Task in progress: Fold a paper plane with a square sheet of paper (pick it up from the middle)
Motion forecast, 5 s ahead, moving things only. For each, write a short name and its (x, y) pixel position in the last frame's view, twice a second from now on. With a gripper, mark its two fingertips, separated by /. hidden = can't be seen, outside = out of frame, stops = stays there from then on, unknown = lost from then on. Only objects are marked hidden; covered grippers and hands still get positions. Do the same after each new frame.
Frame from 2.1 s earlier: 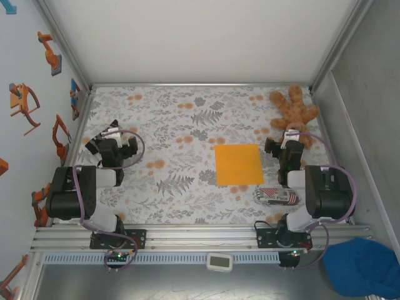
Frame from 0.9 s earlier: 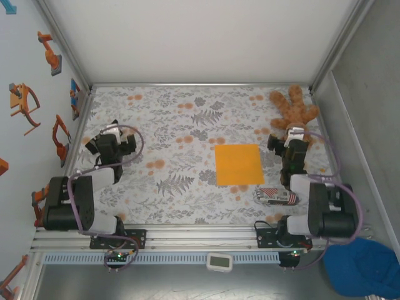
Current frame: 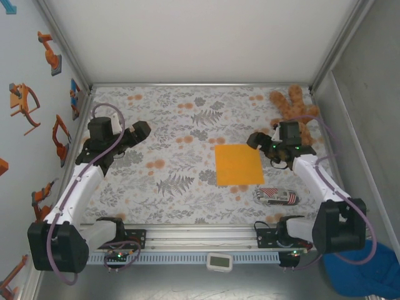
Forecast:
orange square paper sheet: (239, 164) (239, 164) (221, 166) (202, 168) (199, 168) (199, 168) (199, 166) (199, 163) (198, 161) (198, 160) (199, 157)
robot's left gripper: (132, 136)/(148, 128) (134, 141)/(150, 132) (136, 143)/(151, 134) (137, 146)/(152, 136) (162, 162)/(177, 153) (175, 166)/(187, 159) (178, 166)/(188, 160) (179, 165)/(186, 161) (183, 163)/(190, 159) (185, 162)/(190, 159) (175, 162)/(182, 157)
robot's right gripper: (250, 141)/(265, 151) (229, 151)/(245, 160) (216, 159)/(233, 168) (181, 163)/(197, 170) (209, 153)/(217, 156) (214, 161)/(219, 162) (213, 162)/(219, 163) (203, 158)/(215, 162) (195, 155)/(210, 161) (196, 160)/(206, 163) (202, 158)/(206, 159)

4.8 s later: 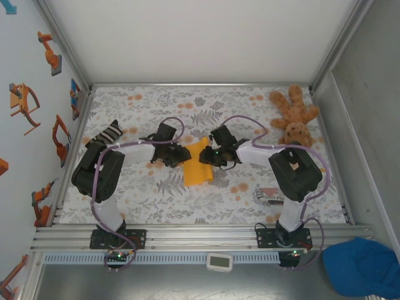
orange square paper sheet: (198, 161) (200, 151) (197, 130) (191, 122) (191, 125) (192, 129) (195, 133) (191, 144) (186, 155) (177, 166) (176, 165)
robot's left gripper: (184, 162)/(189, 159) (170, 152)/(179, 144) (174, 138)/(179, 127) (185, 131)/(186, 119) (184, 125)/(183, 116) (182, 128)/(183, 124) (182, 130)/(182, 130) (199, 132)/(199, 132) (174, 147)/(174, 147) (164, 153)/(164, 153) (162, 152)/(162, 152)
robot's right gripper: (201, 160)/(206, 161) (200, 149)/(203, 150) (196, 128)/(197, 130) (193, 118)/(194, 120) (199, 118)/(199, 120) (201, 127)/(202, 128) (205, 132)/(210, 135) (232, 133)/(247, 139) (218, 145)/(229, 149) (197, 152)/(204, 154) (190, 160)/(193, 161)

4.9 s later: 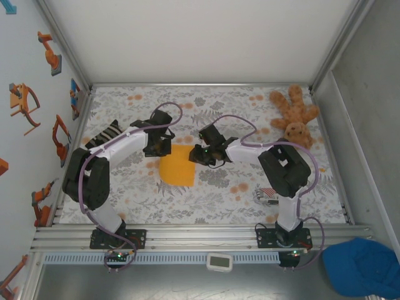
robot's left gripper: (162, 152)/(162, 152) (163, 153)/(165, 153) (173, 156)/(183, 154) (175, 156)/(180, 153) (176, 156)/(176, 156) (176, 155)/(176, 155) (175, 154)/(176, 154) (166, 155)/(175, 150) (171, 163)/(181, 159) (174, 164)/(181, 162) (174, 164)/(180, 163)
robot's right gripper: (190, 159)/(194, 160) (189, 162)/(191, 163) (189, 162)/(190, 162) (191, 158)/(194, 159) (184, 154)/(189, 156) (180, 157)/(183, 158) (181, 157)/(181, 157) (189, 157)/(189, 157) (193, 160)/(193, 160) (194, 160)/(194, 161) (205, 153)/(211, 155)

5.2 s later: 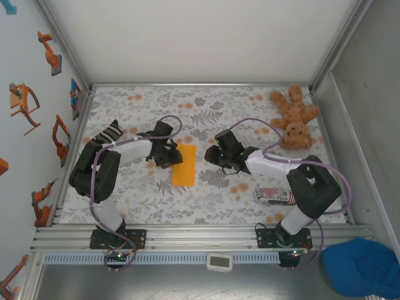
robot's left gripper: (173, 164)/(180, 163) (173, 165)/(180, 163) (173, 165)/(180, 163) (173, 166)/(180, 164) (173, 166)/(180, 164) (173, 166)/(180, 164) (173, 166)/(180, 164) (165, 153)/(173, 151) (181, 153)/(182, 152) (182, 166)/(183, 166) (185, 166)/(185, 166)
robot's right gripper: (207, 156)/(213, 158) (207, 155)/(213, 158) (206, 157)/(212, 159) (205, 157)/(211, 160) (197, 160)/(199, 161) (189, 162)/(189, 162) stops

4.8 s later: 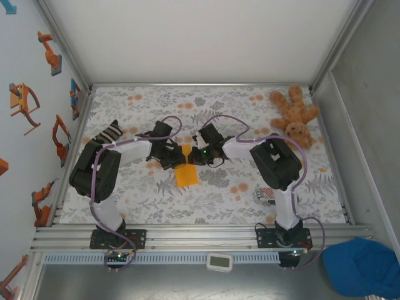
robot's left gripper: (185, 164)/(185, 164) (181, 167)/(181, 167) (169, 163)/(169, 162) (180, 158)/(181, 158) (171, 159)/(171, 159) (178, 154)/(178, 153) (167, 148)/(168, 148) (170, 143)/(171, 143) (183, 166)/(183, 165) (180, 175)/(181, 175) (176, 173)/(176, 173)

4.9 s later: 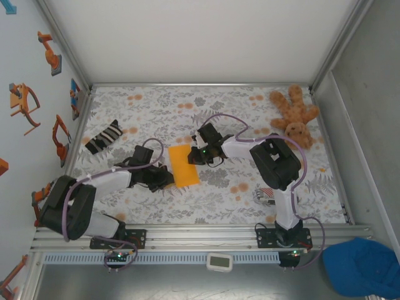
orange square paper sheet: (184, 166) (184, 166) (184, 166) (184, 166) (184, 166) (186, 166) (195, 166) stops
robot's left gripper: (175, 182)/(175, 182) (179, 161)/(179, 161) (176, 173)/(176, 173) (182, 171)/(182, 171) (180, 182)/(180, 182) (174, 187)/(174, 187) (176, 163)/(181, 160) (177, 157)/(183, 154) (184, 156)/(188, 152) (188, 162)/(192, 160) (188, 162)/(192, 159)
robot's right gripper: (191, 164)/(191, 164) (191, 164)/(191, 164) (191, 164)/(191, 164) (191, 164)/(191, 164) (191, 164)/(191, 164) (191, 164)/(191, 164) (202, 165)/(203, 165) (210, 158)/(221, 163) (209, 163)/(218, 167) (208, 166)/(216, 171) (204, 173)/(211, 177)

